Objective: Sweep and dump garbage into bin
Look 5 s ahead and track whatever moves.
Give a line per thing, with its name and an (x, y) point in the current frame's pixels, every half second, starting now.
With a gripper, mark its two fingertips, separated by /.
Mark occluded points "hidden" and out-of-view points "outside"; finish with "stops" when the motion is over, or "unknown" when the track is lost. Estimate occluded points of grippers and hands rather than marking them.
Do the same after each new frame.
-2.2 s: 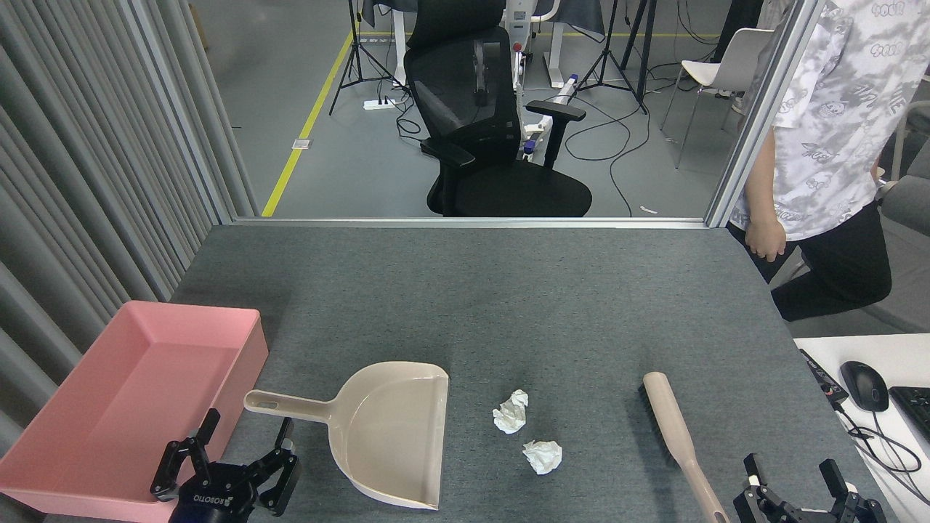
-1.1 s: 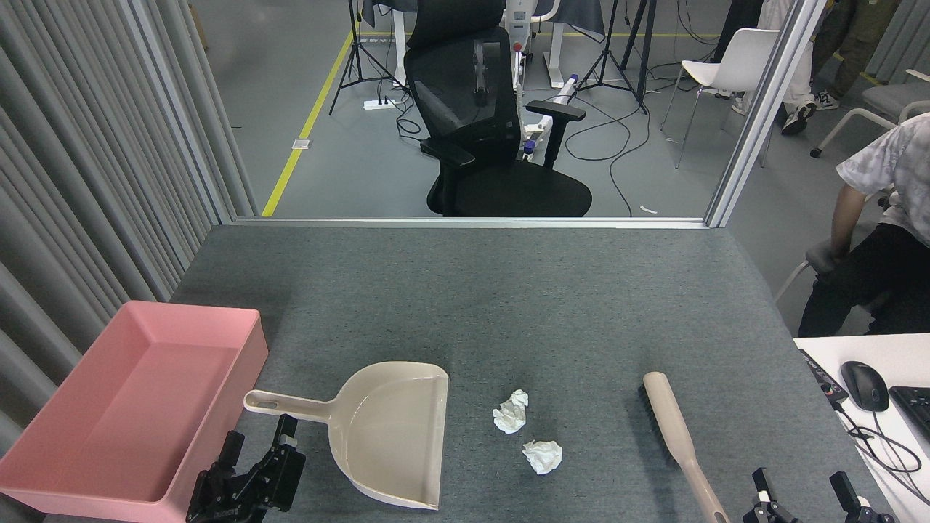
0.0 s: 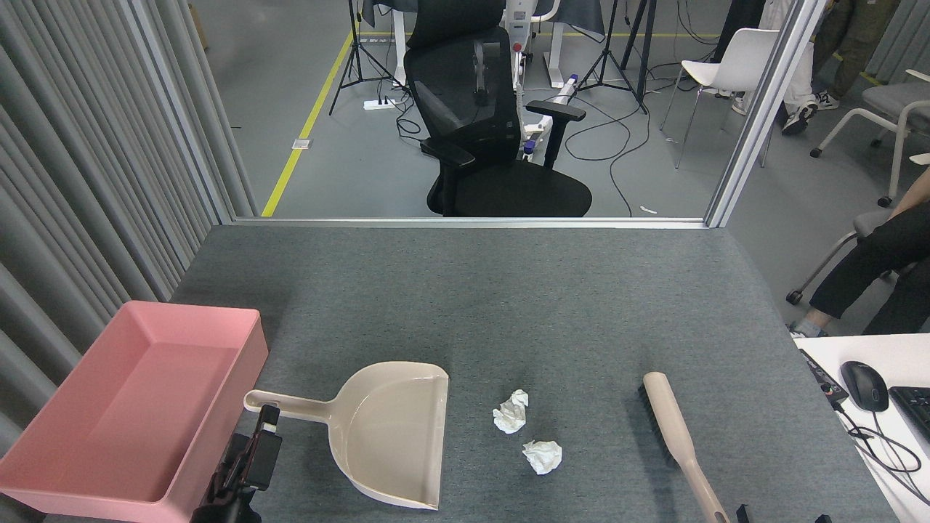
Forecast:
beige hand brush: (679, 443) (679, 443) (679, 443) (679, 443) (679, 443) (679, 443) (679, 443) (679, 443) (678, 443) (668, 446) (651, 449)
robot's left gripper: (239, 435)/(265, 408) (235, 445)/(261, 417) (235, 443)/(261, 415) (247, 431)/(272, 403) (258, 432)/(283, 403) (263, 426)/(287, 397) (270, 417)/(293, 388) (271, 410)/(295, 381) (274, 399)/(291, 379) (281, 392)/(290, 382) (285, 386)/(291, 380)
robot's right gripper: (829, 518)/(752, 508) (810, 510)/(735, 500) (780, 504)/(708, 495) (776, 511)/(705, 501) (772, 510)/(702, 500) (762, 508)/(694, 498) (760, 504)/(692, 493) (757, 503)/(691, 493) (721, 493)/(701, 491) (698, 500)/(698, 500) (692, 499)/(692, 499)

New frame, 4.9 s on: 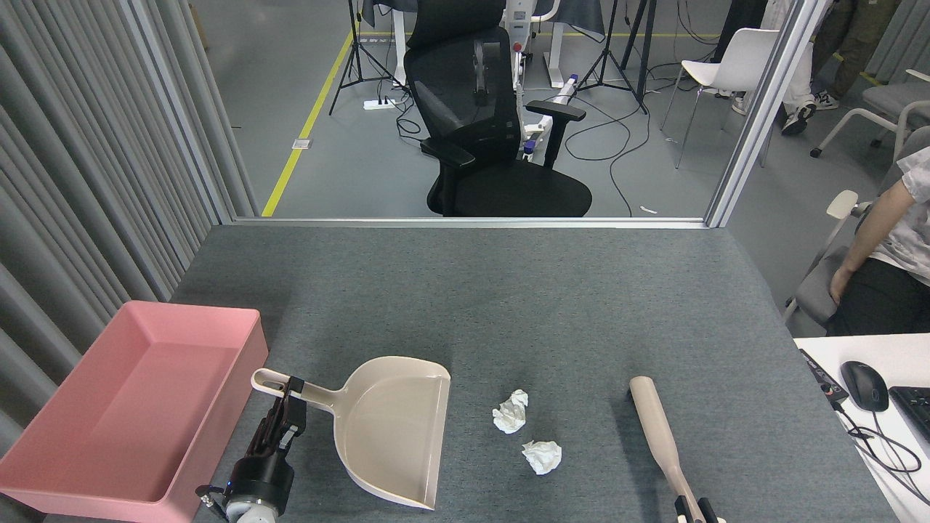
beige hand brush: (663, 447) (615, 453) (538, 462) (452, 453) (446, 438) (474, 460) (419, 486) (408, 442) (487, 395) (685, 401) (708, 425)
crumpled white paper ball: (510, 413) (510, 413) (488, 418) (402, 442) (400, 446) (395, 448) (372, 452) (357, 439) stops
crumpled white paper ball: (542, 456) (542, 456) (505, 466) (431, 485) (433, 485) (433, 485) hidden (375, 464) stops
robot's right gripper: (694, 499)/(694, 499) (648, 506)/(648, 506) (573, 520)/(573, 520) (478, 507)/(478, 507) (483, 475)/(483, 475) (515, 522)/(515, 522) outside (429, 494)/(429, 494) (498, 435)/(498, 435) (735, 446)/(734, 446) (835, 448)/(764, 434)

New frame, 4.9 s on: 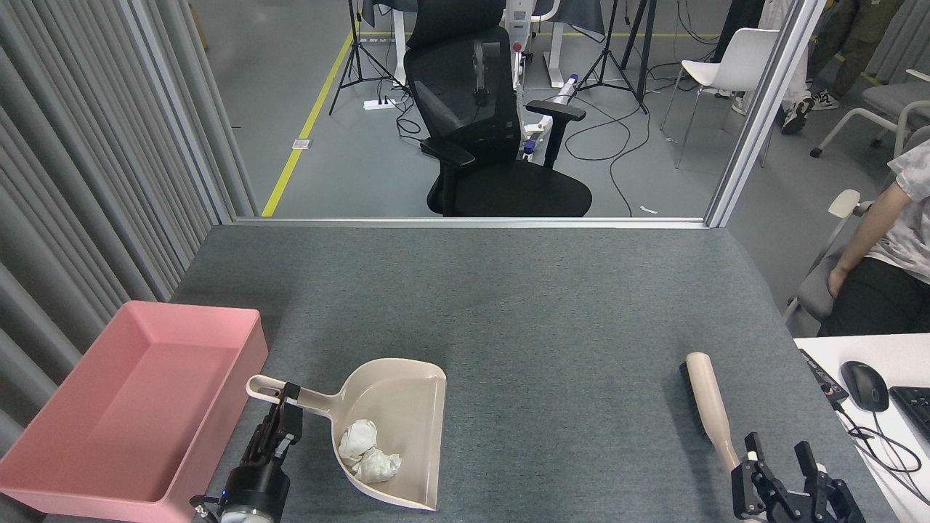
beige dustpan: (376, 426) (375, 424) (361, 406) (299, 367) (190, 316) (59, 287) (19, 229) (243, 262) (426, 387) (394, 371) (394, 373)
beige hand brush: (716, 423) (666, 439) stops
crumpled white paper ball: (357, 439) (356, 436) (339, 417) (282, 381) (193, 338) (74, 316) (137, 423) stops
crumpled white paper ball: (376, 465) (375, 463) (356, 446) (303, 409) (213, 364) (93, 346) (181, 400) stops
robot's left gripper: (281, 393)/(288, 386) (280, 388)/(286, 382) (266, 363)/(270, 356) (219, 336)/(221, 327) (71, 279)/(73, 268) outside outside (148, 222)/(148, 208) (308, 282)/(325, 257) (42, 230)/(92, 219) (41, 273)/(124, 285)
robot's right gripper: (815, 453)/(745, 442) outside/(896, 405) outside/(904, 410) outside/(893, 423) outside/(877, 433) outside/(873, 441) outside/(877, 443) outside/(872, 444) outside/(869, 446) (929, 482)/(853, 457) (909, 493)/(829, 476)

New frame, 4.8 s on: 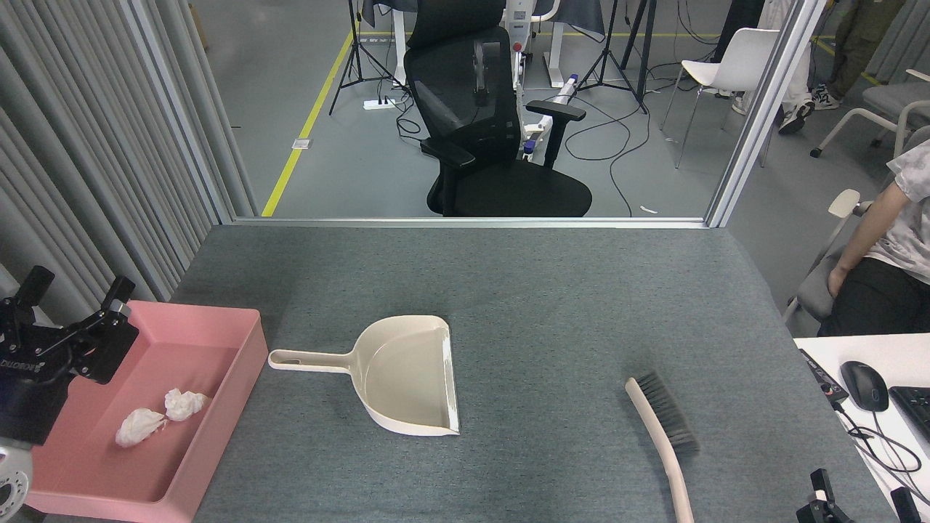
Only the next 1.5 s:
robot's left gripper: (33, 266)/(112, 273) (98, 319)/(174, 343) (147, 368)/(215, 388) (155, 386)/(222, 400)
robot's right gripper: (910, 490)/(831, 472) (923, 495)/(840, 479) outside/(848, 465) (925, 457)/(842, 439)

